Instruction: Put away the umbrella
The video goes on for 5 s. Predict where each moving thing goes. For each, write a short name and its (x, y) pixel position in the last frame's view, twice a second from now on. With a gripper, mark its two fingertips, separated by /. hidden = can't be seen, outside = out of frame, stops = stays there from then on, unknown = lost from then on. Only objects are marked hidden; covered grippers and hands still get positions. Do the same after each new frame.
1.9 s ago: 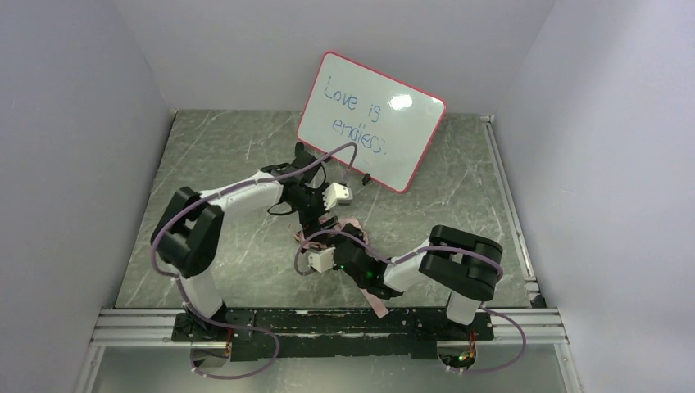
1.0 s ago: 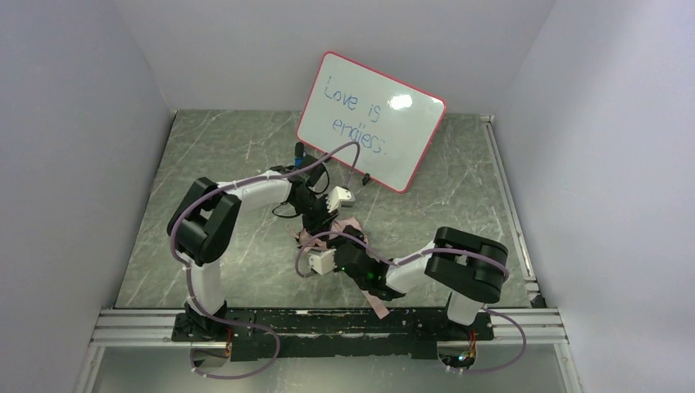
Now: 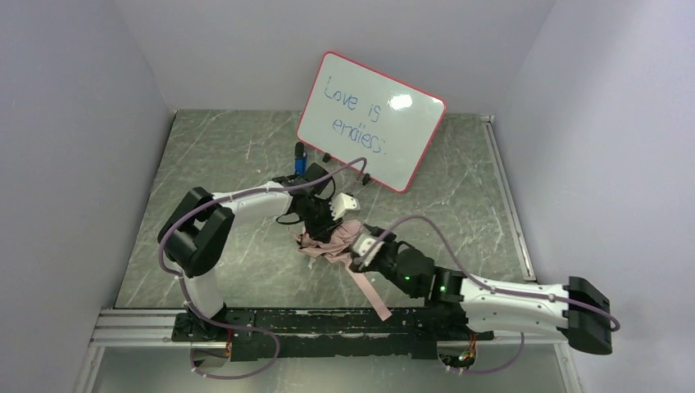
robot's left gripper: (326, 234)/(328, 241) (327, 234)/(329, 241) (329, 224)/(332, 231) stops
robot's right gripper: (350, 243)/(363, 224) (385, 210)/(405, 206) (401, 202)/(420, 204) (393, 245)/(408, 251) (379, 278)/(394, 283) (379, 289)/(393, 294) (377, 292)/(385, 295) (368, 274)/(386, 273) (353, 267)/(374, 256) (355, 270)/(373, 262) (358, 268)/(369, 264)

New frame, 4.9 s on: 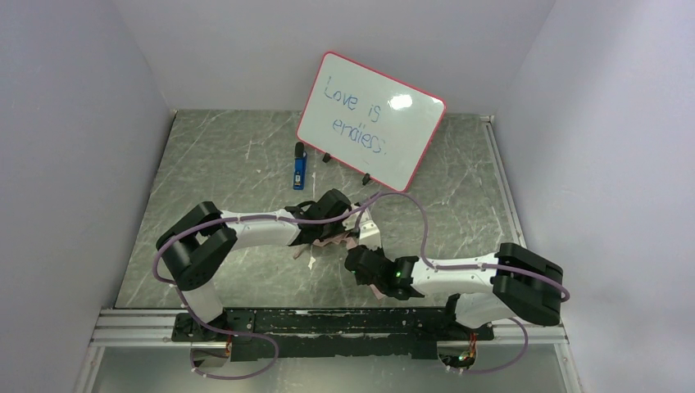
robot's right gripper: (357, 268)/(369, 263) (358, 265)/(363, 263) (358, 267)/(358, 267) (349, 287)/(349, 287) (351, 294)/(351, 294) (350, 294)/(351, 294) (358, 299)/(366, 296) (387, 239)/(404, 241) (390, 183)/(409, 185) (361, 169)/(374, 156) (353, 215)/(356, 195)

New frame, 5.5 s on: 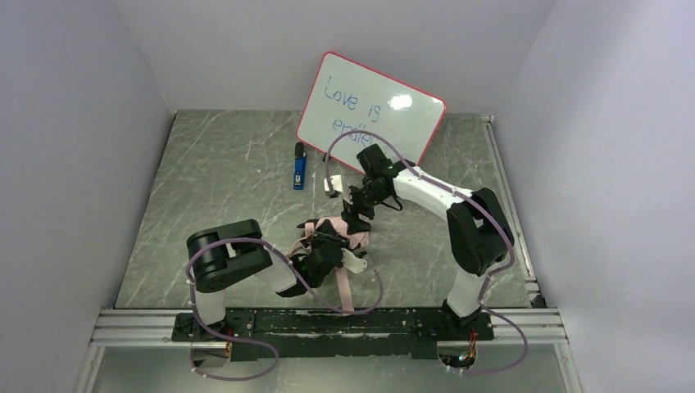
robot's left gripper: (330, 222)/(330, 228) (330, 223)/(330, 229) (330, 224)/(330, 230) (327, 215)/(329, 234) (306, 209)/(325, 233) (252, 186)/(285, 196) (269, 167)/(297, 177) (304, 194)/(320, 211) (317, 220)/(326, 240) (321, 235)/(325, 254) (324, 244)/(324, 248)
robot's right gripper: (347, 234)/(345, 214) (343, 239)/(340, 220) (341, 233)/(340, 225) (340, 233)/(340, 224) (341, 232)/(341, 223) (341, 235)/(342, 225) (343, 239)/(343, 229) (344, 246)/(344, 236) (344, 249)/(344, 240) stops

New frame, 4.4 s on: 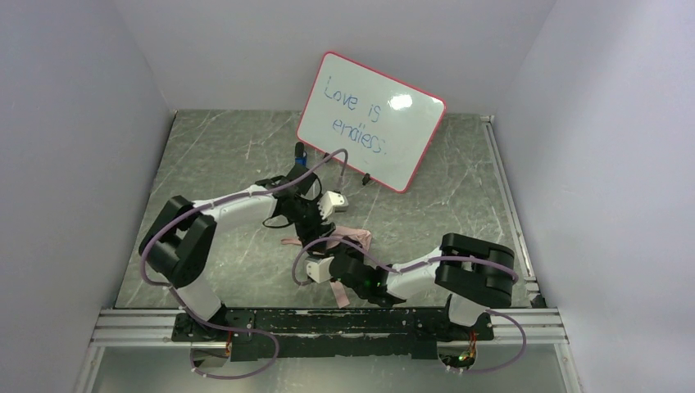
robot's right gripper: (344, 250)/(344, 241) (345, 250)/(345, 241) (348, 259)/(350, 244) (345, 255)/(359, 240) (346, 270)/(361, 265) (334, 277)/(349, 275) (326, 271)/(338, 270) (323, 271)/(330, 271) (326, 272)/(326, 272) (342, 276)/(342, 276) (345, 278)/(345, 278)

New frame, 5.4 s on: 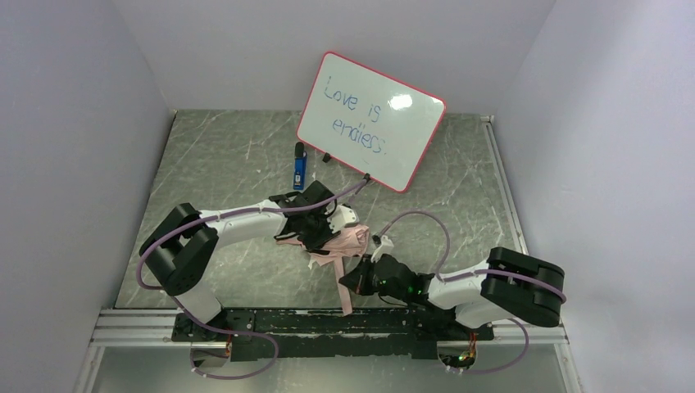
pink folded umbrella: (331, 240) (331, 236) (331, 231) (332, 231) (333, 230) (333, 229) (332, 229) (332, 229) (330, 228) (328, 227) (325, 225)
robot's left gripper: (318, 238)/(320, 245) (319, 238)/(321, 245) (318, 230)/(320, 237) (318, 230)/(320, 237) (318, 229)/(320, 236) (318, 224)/(319, 230) (319, 225)/(320, 231) (317, 226)/(318, 232) (315, 222)/(318, 239) (307, 211)/(321, 234) (261, 178)/(289, 192)
robot's right gripper: (340, 281)/(340, 281) (342, 287)/(343, 287) (352, 280)/(361, 279) (392, 219)/(409, 222) (368, 182)/(389, 174) (344, 206)/(350, 186) (344, 231)/(344, 212) (341, 237)/(340, 221) (339, 232)/(339, 225) (339, 231)/(339, 225) (335, 229)/(335, 221)

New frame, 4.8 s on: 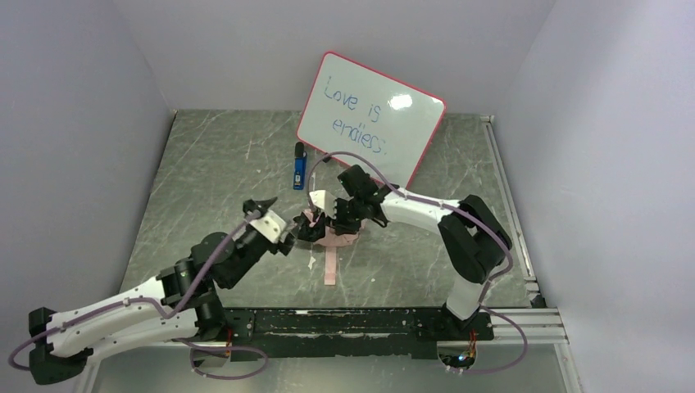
robot's left gripper: (279, 197)/(303, 218) (253, 159)/(281, 169) (296, 174)/(310, 196) (312, 202)/(315, 224) (315, 217)/(317, 235) (316, 222)/(316, 234) (317, 224)/(318, 236) (318, 223)/(318, 241) (317, 230)/(317, 236) stops
robot's right gripper: (338, 232)/(339, 225) (333, 229)/(334, 221) (333, 230)/(333, 222) (332, 232)/(333, 224) (332, 232)/(333, 225) (332, 233)/(333, 226) (334, 235)/(334, 228) (334, 238)/(335, 230) (334, 239)/(335, 232) (336, 256)/(339, 233) (346, 239)/(365, 225)

